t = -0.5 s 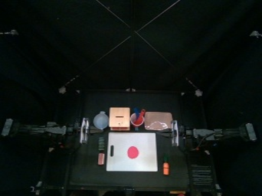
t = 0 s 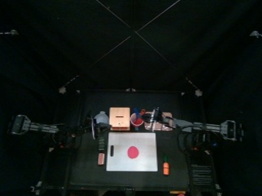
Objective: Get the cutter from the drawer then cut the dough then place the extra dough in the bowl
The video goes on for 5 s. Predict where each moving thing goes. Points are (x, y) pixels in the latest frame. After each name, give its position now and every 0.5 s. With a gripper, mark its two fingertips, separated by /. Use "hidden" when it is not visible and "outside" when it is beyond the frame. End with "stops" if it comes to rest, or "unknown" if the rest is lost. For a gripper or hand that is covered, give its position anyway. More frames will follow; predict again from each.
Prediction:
left gripper: (109, 125)/(109, 126) (112, 127)/(112, 128) (115, 128)/(115, 129) (118, 130)/(118, 131) (119, 131)/(118, 132) (119, 130)/(119, 132) (121, 128)/(120, 131) (122, 128)/(121, 130) (122, 128)/(121, 130) (122, 129)/(122, 131) (122, 132)/(122, 133)
right gripper: (142, 116)/(142, 117) (132, 116)/(132, 117) (122, 117)/(122, 117) (116, 117)/(116, 117) (116, 117)/(116, 117) (116, 117)/(116, 117) (116, 117)/(116, 117) (116, 116)/(116, 117) (116, 116)/(116, 117) (115, 117)/(115, 117) (113, 117)/(113, 117)

